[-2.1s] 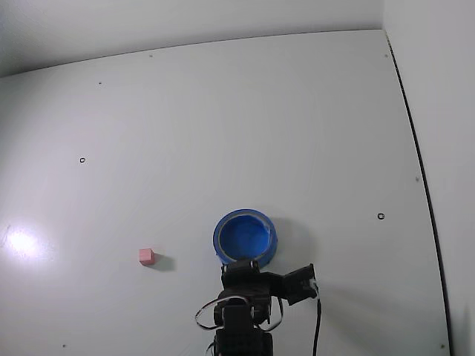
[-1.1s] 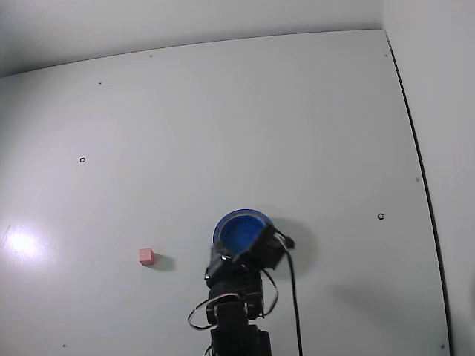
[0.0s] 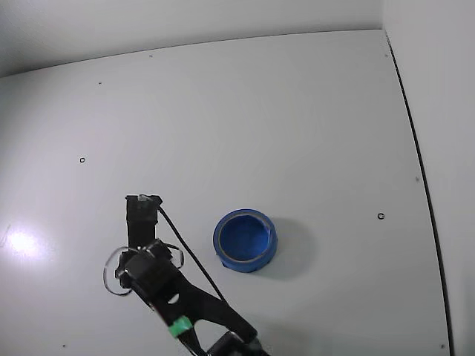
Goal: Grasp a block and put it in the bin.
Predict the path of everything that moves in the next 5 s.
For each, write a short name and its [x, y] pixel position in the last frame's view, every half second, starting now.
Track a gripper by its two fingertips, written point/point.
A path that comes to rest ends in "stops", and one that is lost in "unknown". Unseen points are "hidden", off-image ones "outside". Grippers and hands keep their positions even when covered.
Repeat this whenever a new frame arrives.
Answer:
pink block: hidden hidden hidden hidden hidden hidden [147, 257] hidden [148, 259] [176, 257] hidden
black robot gripper: [154, 279]/[126, 280] [151, 270]/[126, 276] [150, 264]/[131, 273] [161, 261]/[140, 268] [166, 262]/[144, 267] [164, 260]/[142, 265] [160, 258]/[143, 262] [157, 257]/[144, 260] [156, 257]/[144, 260] [172, 258]/[160, 256] [204, 258]/[190, 252]

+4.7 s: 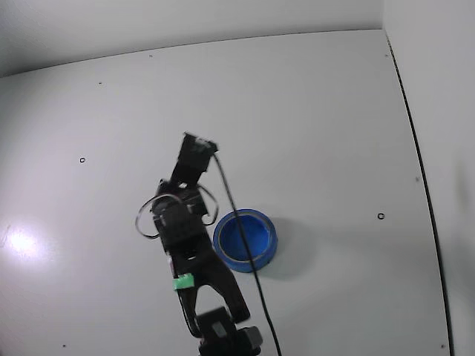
pink block: [176, 257] hidden hidden hidden hidden [243, 248] stops
black robot gripper: [183, 259]/[170, 254] [217, 257]/[203, 251] [251, 256]/[235, 248] [248, 266]/[237, 258] [245, 275]/[239, 268] [242, 285]/[240, 278] stops

